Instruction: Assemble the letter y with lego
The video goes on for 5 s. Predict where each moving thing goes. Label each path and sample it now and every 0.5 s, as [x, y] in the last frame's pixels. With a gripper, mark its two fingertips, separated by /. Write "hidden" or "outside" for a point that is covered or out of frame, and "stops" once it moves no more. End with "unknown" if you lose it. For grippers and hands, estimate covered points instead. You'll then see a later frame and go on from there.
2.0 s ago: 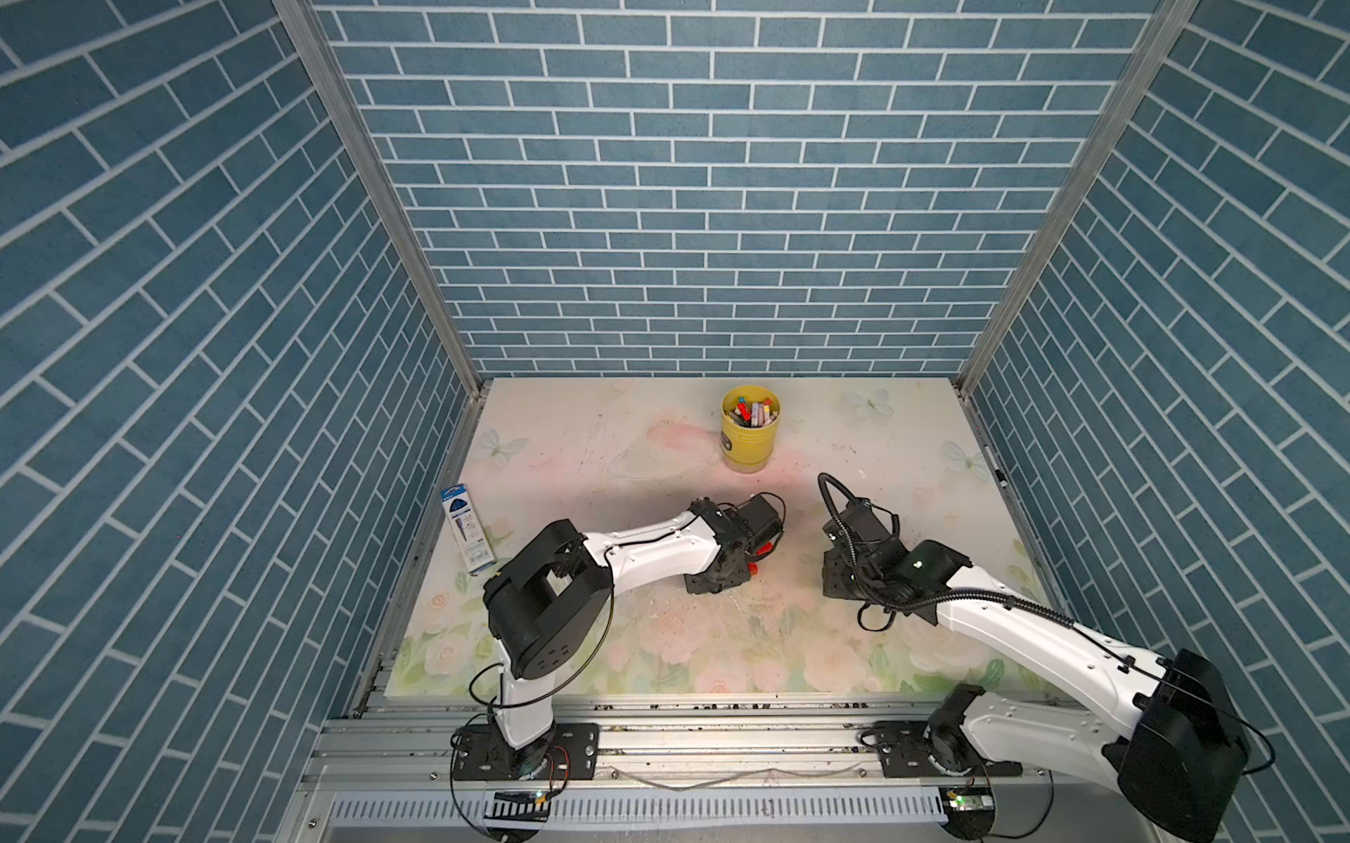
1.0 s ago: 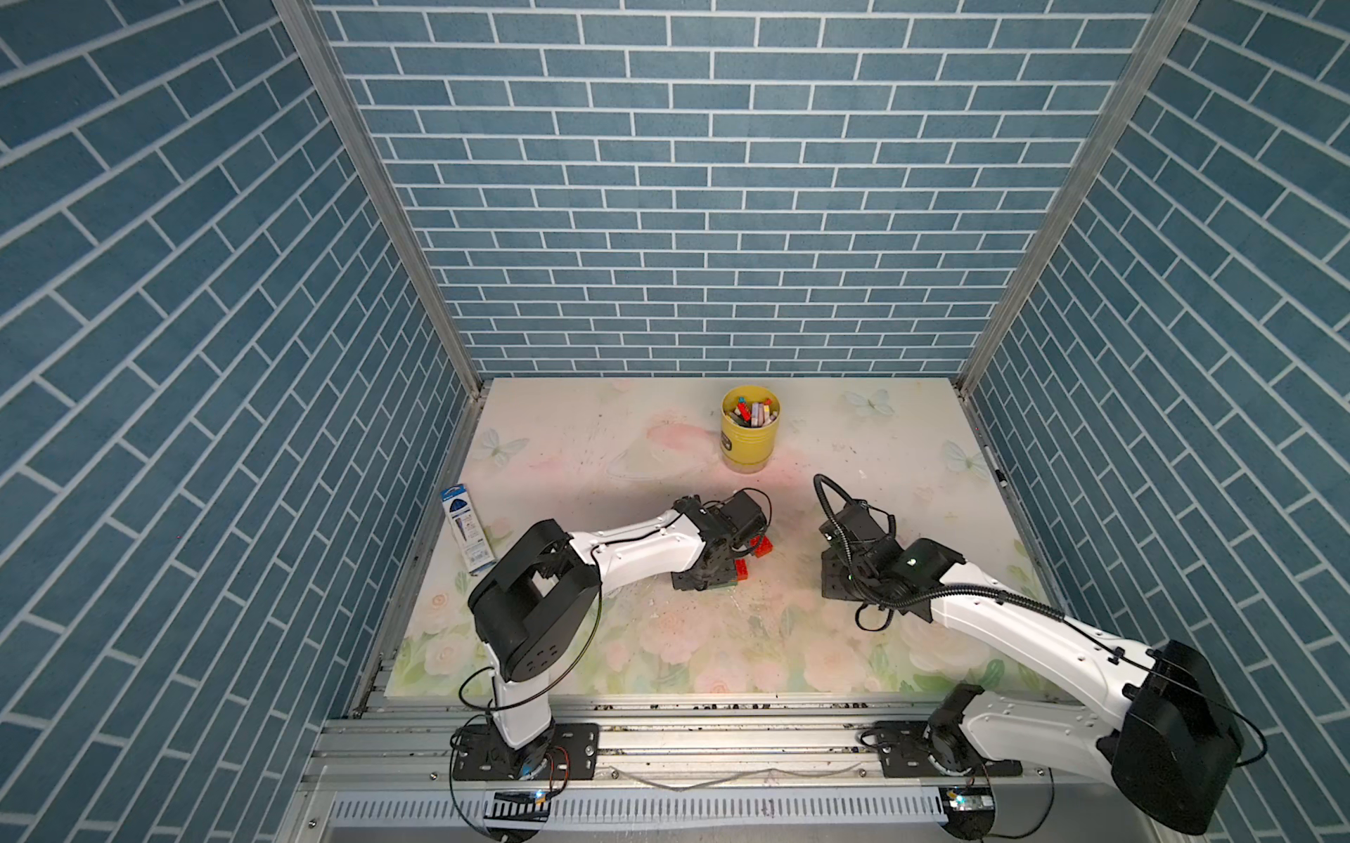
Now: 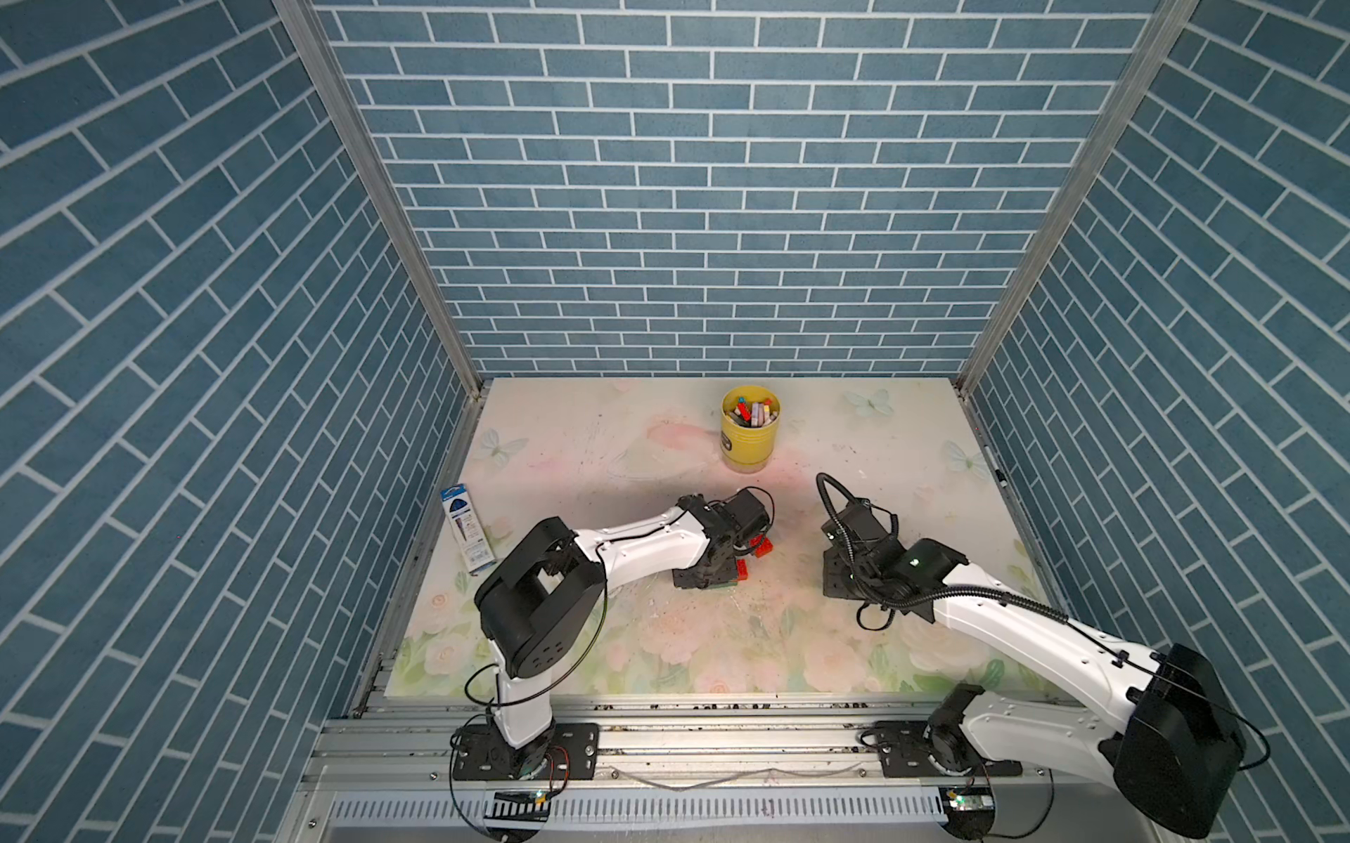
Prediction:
robot's left gripper: [691, 581]/[708, 579] [692, 578]/[709, 576] [692, 576]/[709, 575] [684, 582]/[711, 580] [686, 571]/[719, 571] [694, 554]/[726, 555] [703, 547]/[720, 548] [670, 553]/[687, 554] [649, 580]/[667, 578] [653, 581]/[681, 576] [627, 582]/[666, 572]
robot's right gripper: [826, 573]/[853, 575] [826, 572]/[853, 575] [826, 572]/[853, 575] [826, 572]/[853, 574] [826, 572]/[853, 575] [826, 571]/[854, 574] [829, 571]/[856, 574] [824, 574]/[851, 576] [812, 569]/[838, 571] [789, 559]/[816, 558] [735, 560]/[767, 548]

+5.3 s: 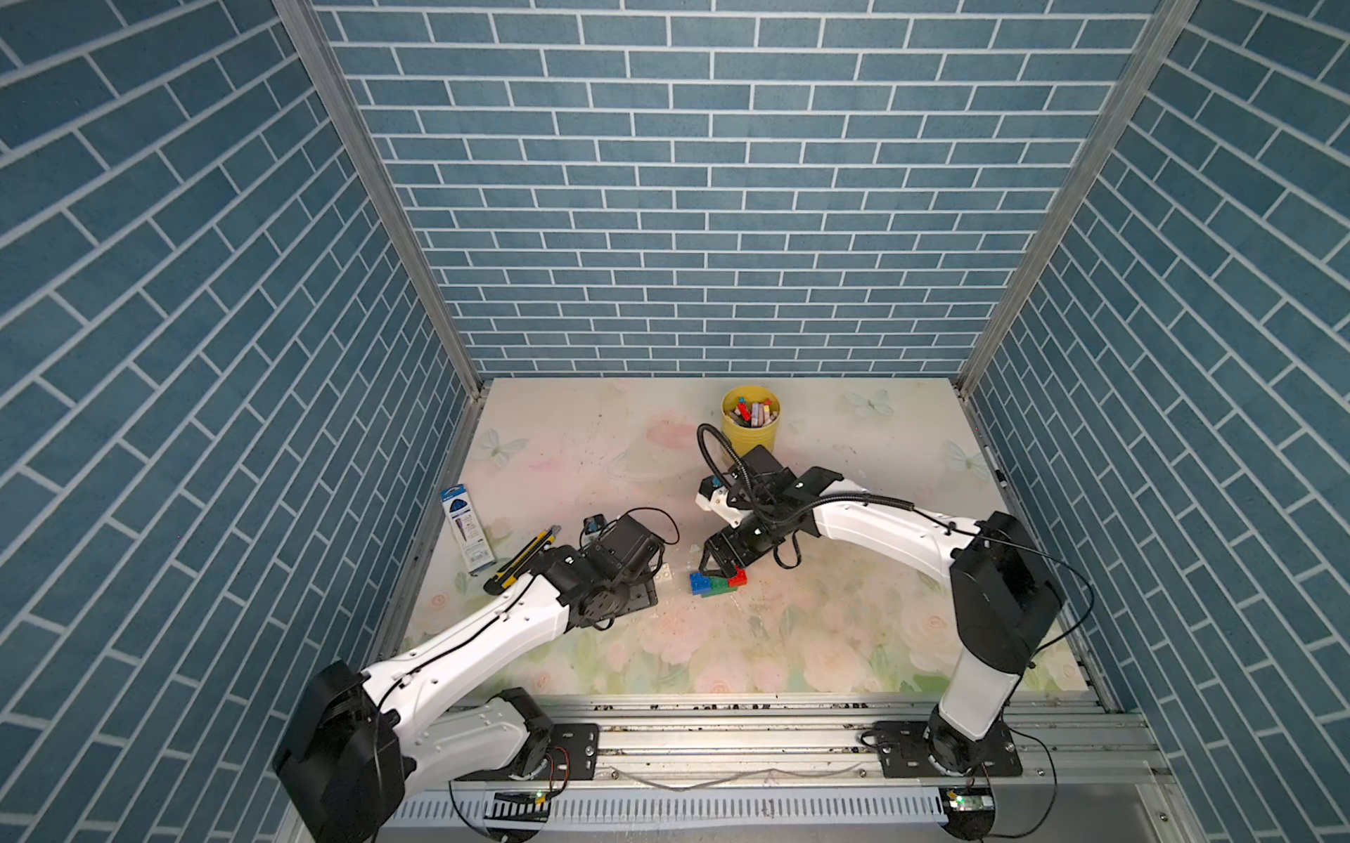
blue, green and red lego bar: [719, 582] [719, 592] [718, 596] [721, 595] [731, 587] [742, 576] [749, 568] [747, 559] [728, 542] [714, 546] [705, 554]
white lego brick: [660, 573] [660, 573] [660, 573] [660, 573] [660, 573] [674, 570] [693, 564] stops
robot's left gripper: [603, 601]/[644, 588] [595, 609]/[637, 595] [597, 611]/[637, 597] [593, 618]/[632, 604] [605, 607]/[640, 594] [628, 583]/[660, 573] [651, 579]/[682, 571] [651, 592]/[683, 583] [607, 602]/[639, 587] [596, 622]/[629, 606] [599, 624]/[631, 609]
robot's right gripper: [702, 571]/[730, 552] [697, 602]/[720, 583] [708, 607]/[725, 591] [708, 606]/[720, 595] [720, 591]/[733, 581] [727, 589]/[740, 580] [739, 573]/[753, 566] [735, 560]/[749, 554] [712, 547]/[727, 542] [694, 559]/[709, 554] [695, 565]/[710, 561]

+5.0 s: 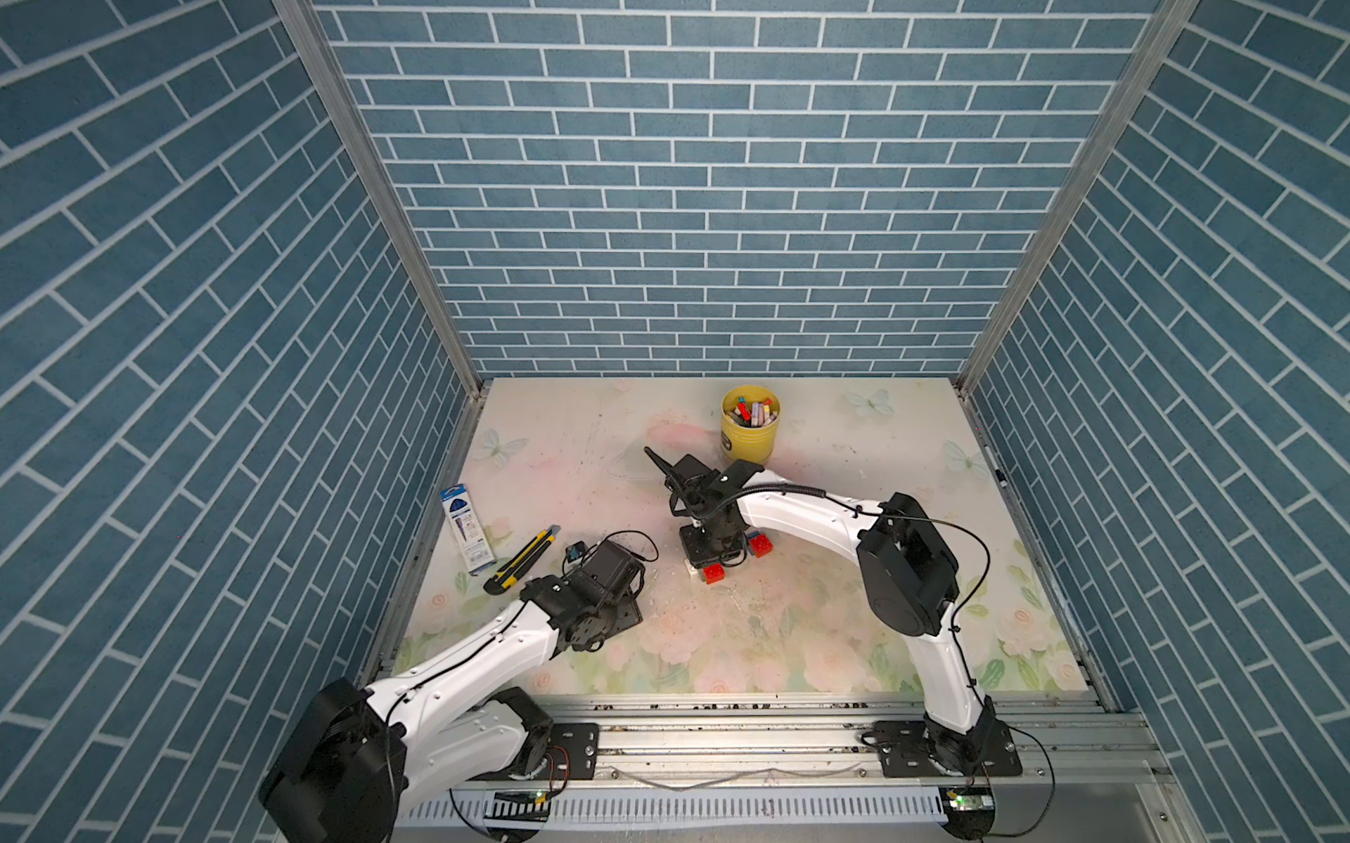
blue, green and red lego bar: [705, 554] [703, 555] [702, 556] [700, 556] [700, 556] [697, 554] [696, 554] [705, 556] [744, 554] [773, 555] [786, 560]
robot's left gripper: [599, 624]/[631, 609] [596, 630]/[628, 614] [599, 630]/[632, 613] [598, 633]/[631, 616] [597, 635]/[629, 618] [596, 635]/[629, 619] [595, 637]/[627, 620] [596, 637]/[628, 620] [608, 622]/[640, 607] [646, 598]/[679, 588] [649, 599]/[682, 589]
robot's right gripper: [695, 565]/[710, 561] [694, 562]/[710, 557] [691, 561]/[706, 557] [687, 566]/[703, 561] [686, 566]/[701, 562] [685, 566]/[701, 562] [687, 571]/[702, 567] [689, 564]/[705, 559] [721, 552]/[737, 547] [797, 569]/[814, 566] [793, 573]/[809, 572]

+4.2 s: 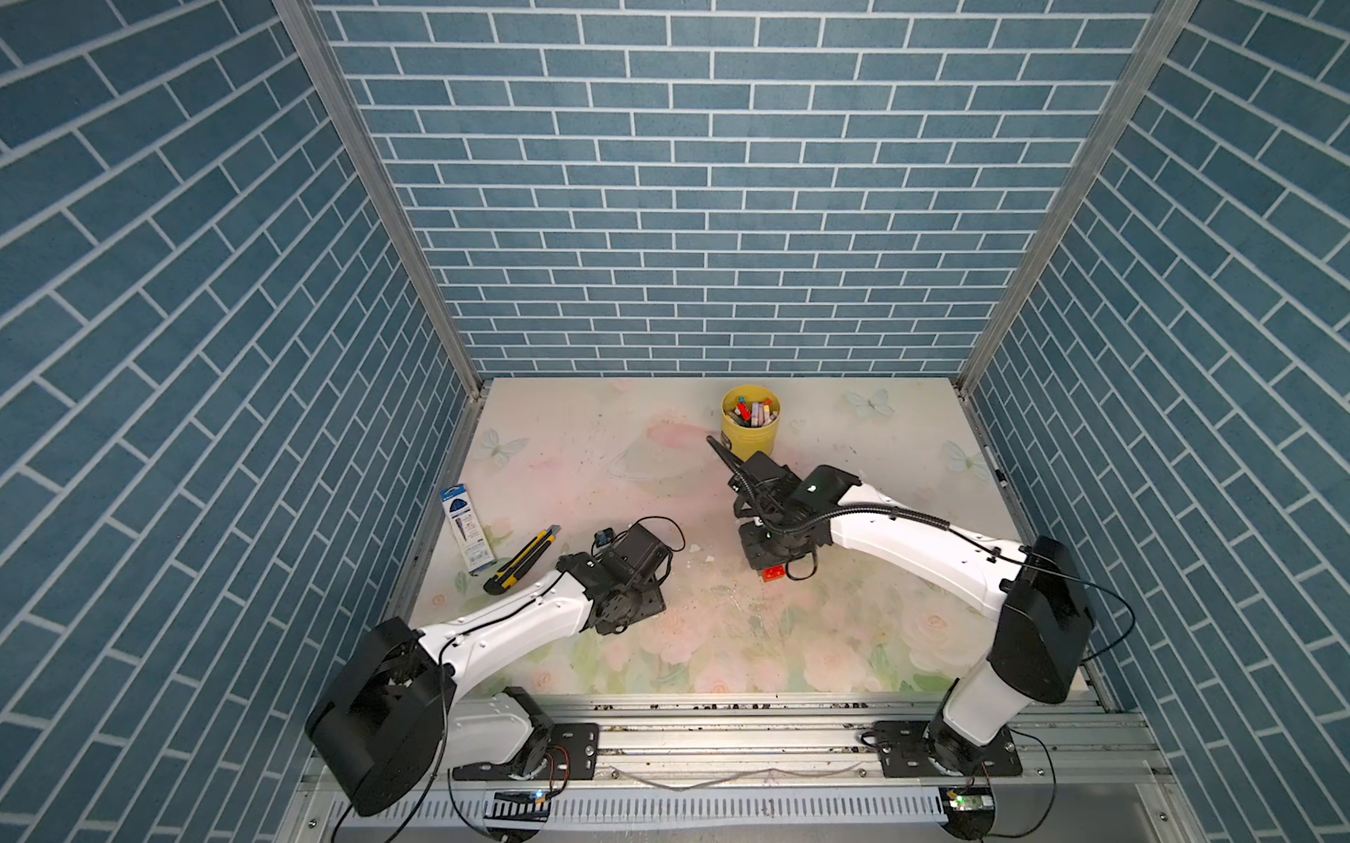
blue, green and red lego bar: [766, 552] [778, 557] [791, 562] [804, 567] stops
small red and blue lego stack: hidden hidden hidden [757, 544] [757, 544] [752, 543] hidden hidden [715, 569] stops
robot's left gripper: [622, 612]/[655, 599] [649, 598]/[682, 588] [649, 600]/[682, 590] [650, 599]/[683, 590] [658, 592]/[692, 582] [650, 596]/[685, 586] [641, 599]/[676, 589] [629, 604]/[665, 593] [630, 599]/[669, 587] [643, 577]/[678, 568] [676, 580]/[702, 572]
robot's right gripper: [754, 556]/[770, 551] [799, 575]/[816, 573] [790, 574]/[810, 572] [793, 556]/[822, 553] [764, 535]/[792, 528] [744, 549]/[765, 544] [721, 559]/[734, 552] [710, 578]/[725, 565] [722, 555]/[744, 538] [781, 549]/[808, 541] [793, 558]/[819, 555]

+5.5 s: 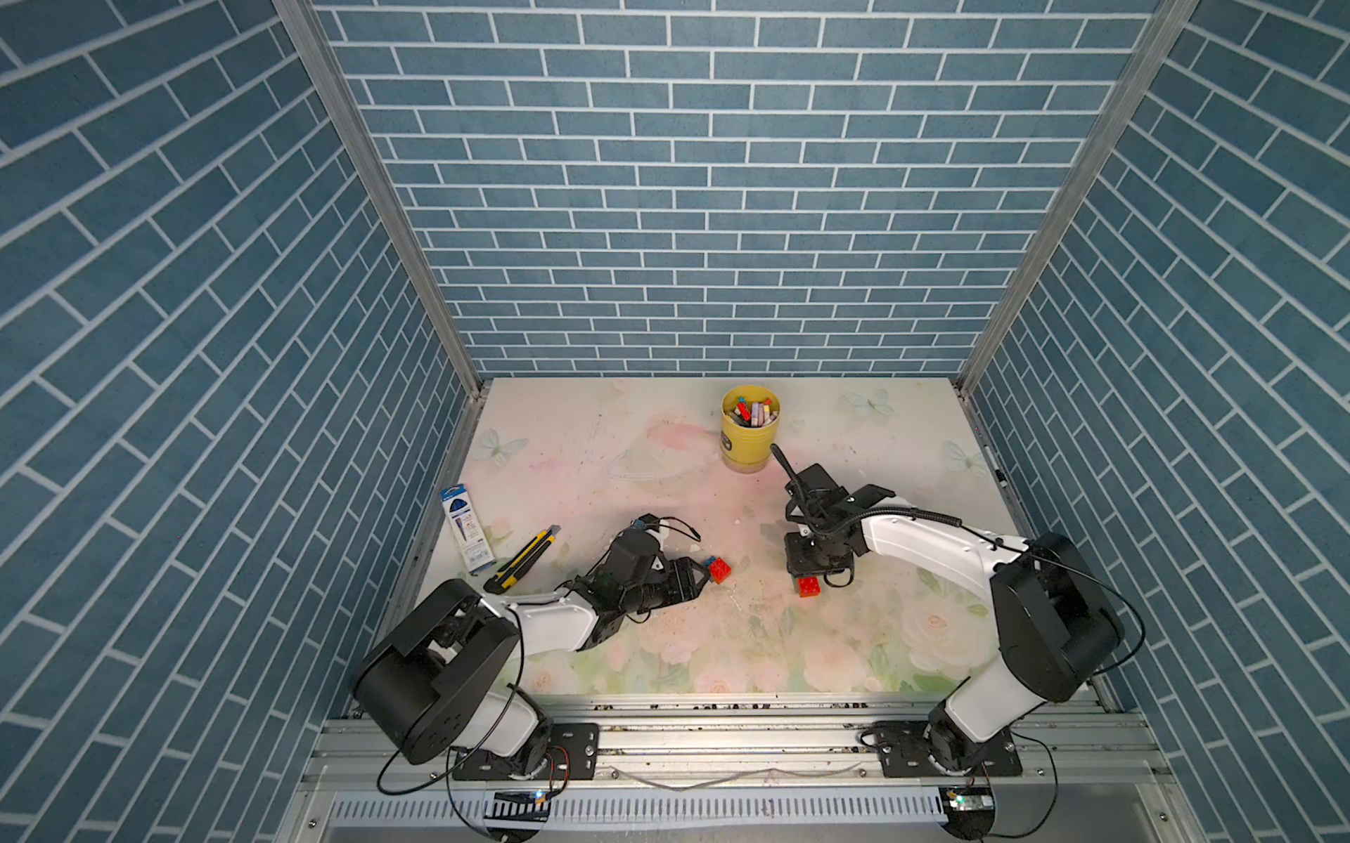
blue, green and red lego bar: [804, 567] [801, 565] [798, 563] [797, 564] [794, 565] [793, 565] [792, 566] [784, 567] [773, 568] [762, 566] [747, 560]
robot's right gripper: [789, 569]/[809, 567] [789, 568]/[805, 567] [784, 567]/[799, 566] [783, 568]/[797, 567] [779, 569]/[794, 568] [778, 570]/[793, 568] [777, 571]/[792, 569] [776, 572]/[791, 570] [774, 573]/[788, 571] [750, 569]/[763, 562] [731, 560]/[744, 552]

